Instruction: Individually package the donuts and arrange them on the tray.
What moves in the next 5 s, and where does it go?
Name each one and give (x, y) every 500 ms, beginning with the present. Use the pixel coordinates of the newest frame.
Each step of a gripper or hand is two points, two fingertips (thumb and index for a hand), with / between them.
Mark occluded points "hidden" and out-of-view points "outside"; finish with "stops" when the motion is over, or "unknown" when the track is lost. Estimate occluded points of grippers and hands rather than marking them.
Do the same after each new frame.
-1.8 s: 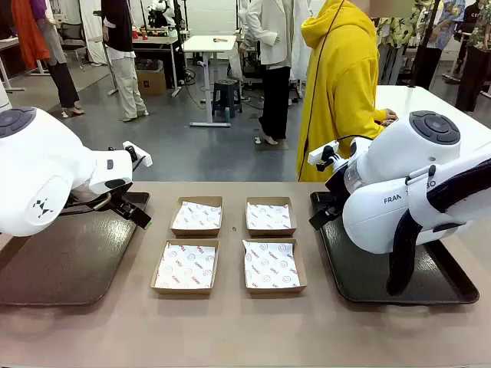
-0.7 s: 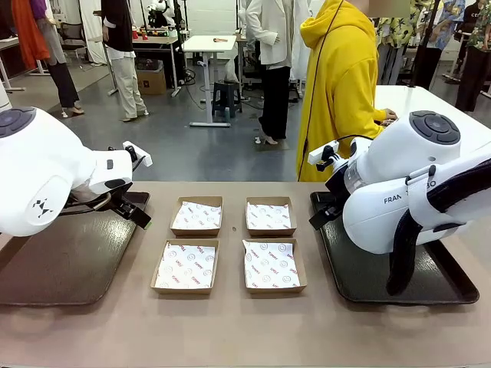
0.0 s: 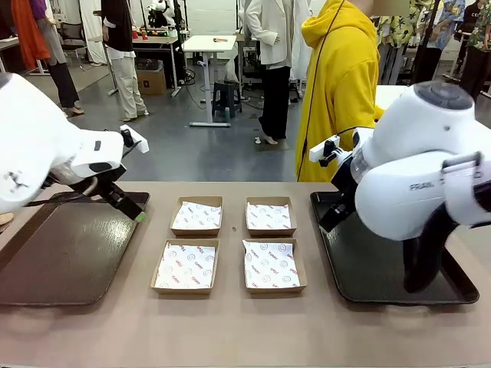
small black serving tray: hidden (390, 126) (371, 126) (351, 126) (332, 127) (271, 126) (242, 127) (235, 138) (232, 144) (224, 151) (224, 159)
yellow sprinkled donut: hidden hidden hidden hidden (310, 117) (257, 115) (233, 115) (226, 124) (218, 129) (206, 135) (205, 142)
purple donut with white sprinkles: hidden hidden hidden hidden (340, 117) (289, 117) (265, 118) (260, 127) (256, 131) (248, 136) (246, 141)
chocolate sprinkled donut: hidden (388, 122) (364, 123) (340, 125) (316, 127) (254, 123) (225, 125) (216, 135) (210, 142) (203, 151) (203, 159)
red glazed donut: hidden hidden hidden hidden (348, 125) (288, 125) (258, 127) (253, 138) (253, 144) (248, 152) (248, 159)
hand on the left: outside outside outside outside (291, 124)/(283, 129) (232, 119)/(226, 123) (205, 119)/(198, 122) (195, 129)/(188, 132) (184, 135)/(177, 139) (170, 143)/(163, 148) (169, 151)/(163, 156)
hand on the right: outside outside outside outside (364, 125)/(372, 129) (309, 128)/(317, 132) (282, 129)/(291, 134) (280, 140)/(290, 145) (281, 143)/(291, 149) (275, 147)/(286, 153) (275, 154)/(285, 159)
robot's left gripper: (141, 218)/(118, 199) (92, 226)/(75, 203) (79, 225)/(62, 201) (90, 223)/(76, 209) (48, 176)/(68, 198) (30, 165)/(47, 203) (14, 173)/(27, 209) (13, 173)/(22, 209) stops
robot's right gripper: (349, 208)/(324, 228) (389, 206)/(362, 231) (398, 204)/(370, 228) (387, 203)/(360, 216) (403, 183)/(402, 164) (424, 217)/(436, 190) (435, 224)/(443, 199) (432, 219)/(440, 195) stops

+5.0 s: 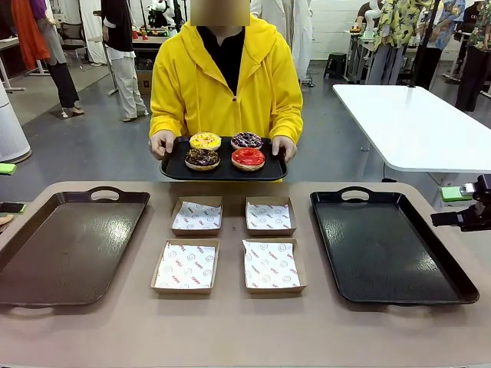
small black serving tray: (224, 159) (232, 154) (240, 150) (246, 146) (247, 143) (247, 142) (248, 140) (249, 140) stops
yellow sprinkled donut: (205, 142) (213, 138) (220, 135) (227, 131) (228, 130) (229, 129) (229, 127) stops
purple donut with white sprinkles: (246, 141) (253, 138) (260, 134) (265, 131) (265, 130) (266, 128) (266, 127) stops
chocolate sprinkled donut: (203, 159) (211, 154) (219, 150) (226, 146) (226, 143) (227, 141) (227, 138) (228, 138) stops
red glazed donut: (248, 159) (255, 154) (262, 150) (268, 146) (269, 143) (269, 141) (269, 138) stops
hand on the left: (169, 151)/(163, 156) (178, 148)/(172, 153) (187, 146)/(181, 150) (194, 143)/(188, 148) (196, 141)/(190, 146) (197, 140)/(191, 144) (198, 138)/(192, 143) (200, 138)/(193, 143) stops
hand on the right: (275, 154)/(285, 159) (282, 151)/(292, 155) (290, 149)/(299, 152) (297, 146)/(304, 149) (297, 144)/(305, 147) (297, 143)/(304, 146) stops
robot's left gripper: (14, 174)/(23, 210) (14, 174)/(23, 210) (14, 174)/(23, 210) (43, 156)/(39, 186) (121, 144)/(94, 161) (159, 177)/(127, 183) (180, 196)/(148, 197) (187, 202)/(155, 203) (186, 201)/(154, 203) (188, 208)/(156, 209) (183, 216)/(172, 216)

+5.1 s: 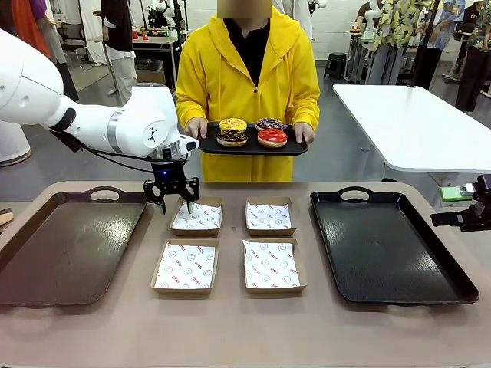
small black serving tray: (252, 139) (253, 139) (253, 140) (252, 141) (251, 142) (249, 143) (251, 144) (252, 145) (255, 146) (254, 146) (242, 149)
yellow sprinkled donut: (233, 126) (234, 127) (234, 127) (234, 127) (233, 128) (232, 129) (232, 123) (219, 155) (199, 182) stops
purple donut with white sprinkles: (269, 125) (271, 126) (271, 126) (272, 127) (271, 128) (270, 129) (272, 130) (272, 130) (275, 131) (273, 132) (261, 135)
chocolate sprinkled donut: (232, 138) (232, 139) (232, 140) (232, 141) (230, 141) (229, 142) (230, 143) (232, 144) (236, 145) (234, 145) (222, 148)
red glazed donut: (272, 138) (273, 139) (273, 140) (273, 141) (272, 142) (270, 143) (272, 145) (273, 146) (276, 146) (275, 146) (263, 147)
paper-lined cardboard box: (197, 215) (197, 215) (198, 213) (199, 210) (197, 195) (196, 177) stops
hand on the left: (203, 137)/(196, 141) (205, 137)/(197, 141) (205, 138)/(198, 141) (206, 139)/(198, 141) (214, 134)/(216, 135) (226, 129)/(239, 127) (227, 129)/(242, 127) (235, 156)/(226, 160) (219, 182)/(209, 193) (213, 128)/(206, 135) (193, 140)/(188, 145)
hand on the right: (299, 141)/(307, 143) (300, 142)/(308, 143) (300, 142)/(308, 144) (300, 142)/(308, 145) (299, 143)/(307, 147) (297, 144)/(306, 148) (298, 146)/(308, 149) (299, 146)/(308, 149) (302, 146)/(311, 149) (300, 146)/(309, 149) (289, 147)/(298, 150)
robot's left gripper: (179, 216)/(176, 216) (179, 216)/(176, 216) (178, 217)/(178, 218) (178, 211)/(177, 211) (177, 180)/(177, 180) (172, 172)/(172, 172) stops

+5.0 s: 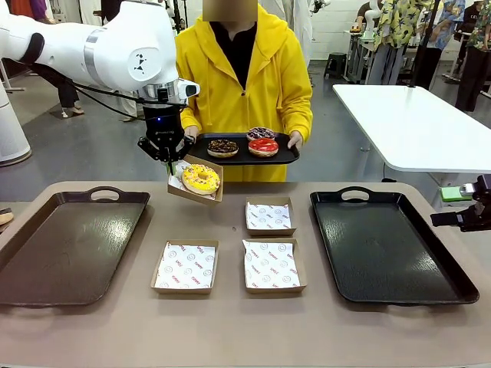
yellow sprinkled donut: (200, 179) (200, 179) (158, 182) (117, 184) (95, 195) (96, 196) (97, 196) (93, 199) stops
paper-lined cardboard box: (196, 180) (196, 180) (152, 182) (108, 183) (86, 195) (88, 195) (88, 195) (84, 198) stops
robot's left gripper: (172, 173)/(172, 173) (172, 173)/(172, 173) (145, 159)/(145, 159) (85, 174)/(85, 174) (63, 187)/(62, 187) (66, 187)/(66, 187) (66, 187)/(66, 187) (63, 189)/(62, 189) (59, 194)/(59, 194) stops
robot's right gripper: (434, 221)/(442, 196) (434, 221)/(442, 196) (419, 176)/(411, 148) (362, 156)/(338, 136) (330, 162)/(303, 148) (330, 162)/(304, 147) (330, 162)/(304, 147) (325, 177)/(294, 169) (311, 189)/(278, 185) (305, 203)/(273, 201) (303, 208)/(272, 206)

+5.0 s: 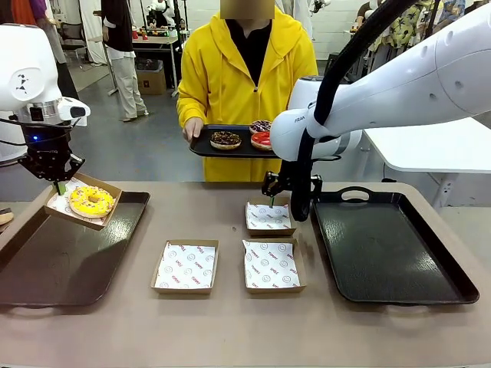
yellow sprinkled donut: (91, 202) (93, 203) (98, 206) (97, 212) (97, 215) (98, 217) stops
paper-lined cardboard box: (83, 202) (84, 202) (90, 205) (90, 211) (91, 214) (91, 217) (91, 220) stops
paper-lined cardboard box: (270, 215) (270, 215) (270, 215) (270, 215) (270, 216) (269, 216) (268, 217) (267, 212) (270, 191) (267, 177) (265, 170)
hand on the left: (196, 136)/(189, 142) (197, 136)/(191, 142) (198, 139)/(192, 143) (197, 139)/(191, 144) (198, 139)/(192, 145) (197, 139)/(190, 145) (197, 138)/(189, 144) (195, 134)/(187, 141) (203, 124)/(197, 130) (238, 129)/(245, 131) (253, 128)/(269, 124)
robot's left gripper: (60, 193)/(60, 193) (62, 195)/(61, 195) (68, 200)/(67, 200) (68, 207)/(67, 207) (76, 208)/(61, 208) (80, 209)/(63, 209) (87, 205)/(54, 206) (95, 194)/(61, 199) (67, 167)/(41, 188) outside outside
robot's right gripper: (303, 208)/(272, 206) (303, 210)/(272, 207) (303, 212)/(272, 209) (302, 216)/(272, 213) (293, 219)/(281, 218) (289, 218)/(286, 218) (288, 218)/(287, 218) (288, 211)/(287, 211) (297, 188)/(296, 188) (297, 172)/(296, 172) (291, 171)/(290, 170)

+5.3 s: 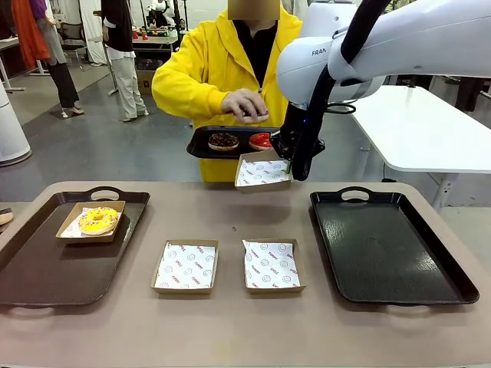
small black serving tray: (243, 143) (247, 144) (245, 144) (237, 145) (228, 147) (227, 147) (235, 145) (245, 143) (251, 140) stops
purple donut with white sprinkles: (252, 114) (255, 156) (260, 170) (259, 171) (259, 171) (273, 164) (323, 157) (355, 166) (361, 184) (358, 189) (355, 194)
chocolate sprinkled donut: (223, 142) (227, 143) (225, 143) (216, 144) (207, 145) (207, 146) (215, 145) (224, 142) (231, 139) stops
red glazed donut: (263, 142) (267, 142) (265, 142) (257, 143) (249, 145) (248, 146) (256, 144) (265, 141) (272, 140) stops
paper-lined cardboard box: (264, 171) (263, 172) (263, 173) (262, 173) (262, 173) (277, 166) (331, 159) (364, 167) (369, 184) (366, 189) (364, 195)
hand on the left: (242, 120)/(263, 114) (260, 152)/(266, 161) (243, 133)/(236, 148) (202, 127)/(194, 136) (178, 142)/(170, 146) (177, 143)/(169, 147) (185, 142)/(178, 146) (195, 139)/(188, 143) (202, 136)/(195, 140) stops
hand on the right: outside outside outside outside (279, 143)/(285, 148) (277, 143)/(285, 148) (284, 143)/(292, 147) (292, 142)/(300, 145) (298, 140)/(305, 143) stops
robot's left gripper: outside outside outside outside outside outside (24, 168)/outside (92, 195)/(55, 215) (122, 227)/(83, 238) (136, 241)/(96, 246) (149, 254)/(110, 256)
robot's right gripper: (290, 171)/(289, 171) (290, 171)/(289, 171) (290, 171)/(289, 171) (290, 171)/(289, 171) (290, 171)/(289, 171) (294, 168)/(293, 168) (363, 155)/(363, 155) (398, 164)/(398, 164) (393, 182)/(393, 182) (386, 193)/(386, 193) (385, 196)/(384, 195)

